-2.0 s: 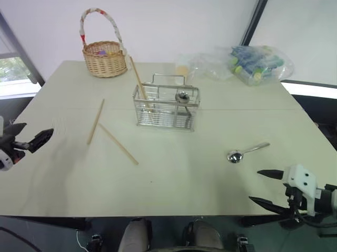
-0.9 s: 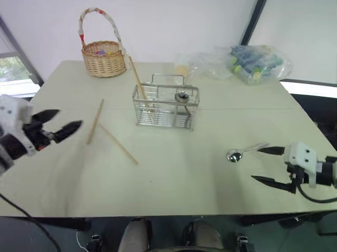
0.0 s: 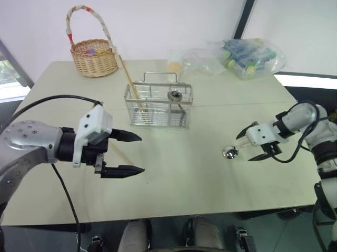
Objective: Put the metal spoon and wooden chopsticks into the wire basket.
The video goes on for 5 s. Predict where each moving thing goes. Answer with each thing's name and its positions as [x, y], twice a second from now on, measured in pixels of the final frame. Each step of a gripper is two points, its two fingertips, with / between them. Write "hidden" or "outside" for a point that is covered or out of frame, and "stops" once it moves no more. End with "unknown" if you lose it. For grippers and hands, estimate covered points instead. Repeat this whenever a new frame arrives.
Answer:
metal spoon: [243, 148] [240, 145] [230, 135] [208, 88] [190, 67] [182, 96] [179, 98] [184, 98] stops
left gripper: [142, 139]/[145, 170] [143, 130]/[148, 161] [141, 119]/[148, 148] [137, 107]/[145, 135] [139, 102]/[147, 129] [133, 93]/[144, 120] [71, 52]/[96, 58] [61, 87]/[83, 92] [71, 102]/[90, 110] [84, 115]/[100, 120] [87, 119]/[92, 120]
right gripper: [236, 139]/[248, 160] [230, 141]/[233, 149] [219, 132]/[222, 136] [202, 72]/[203, 80] [192, 53]/[187, 55] [199, 58]/[183, 63] [218, 79]/[212, 106] [209, 109]/[201, 130] [205, 112]/[195, 133] [208, 110]/[197, 129] [211, 109]/[199, 127]

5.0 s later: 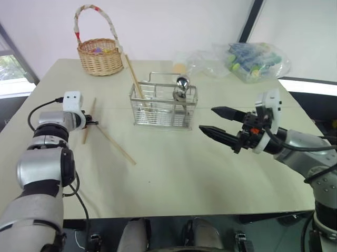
wooden chopstick: [90, 121] [107, 91] [124, 62] [141, 42] [139, 61] [138, 80] [141, 84] stops
wooden chopstick: [115, 144] [115, 144] [115, 144] [115, 144] [115, 144] [115, 144] [118, 143] [114, 140] [102, 134] [90, 128] [98, 101]
left gripper: [87, 119]/[92, 120] [105, 89]/[109, 89] [122, 60]/[127, 59] [138, 40]/[142, 38] [127, 41]/[140, 39] [116, 42]/[138, 39] [96, 94]/[113, 87] [90, 121]/[102, 114] [84, 118]/[92, 113] [78, 114]/[82, 112] [85, 77]/[93, 76]
right gripper: [211, 109]/[199, 127] [215, 109]/[202, 126] [220, 110]/[205, 125] [225, 108]/[210, 122] [227, 105]/[211, 119] [228, 101]/[212, 116] [219, 111]/[207, 129] [212, 117]/[202, 137] [212, 116]/[201, 136] [211, 115]/[200, 134] [220, 102]/[207, 120]

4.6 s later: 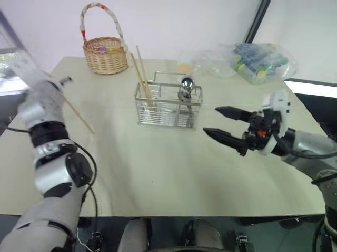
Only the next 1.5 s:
wooden chopstick: [74, 110] [104, 99] [134, 88] [158, 80]
left gripper: [60, 95]/[63, 93] [92, 73]/[100, 72] [124, 50]/[137, 51] [143, 28]/[168, 31]
right gripper: [215, 109]/[203, 128] [221, 100]/[208, 118] [228, 91]/[213, 109] [233, 85]/[217, 101]

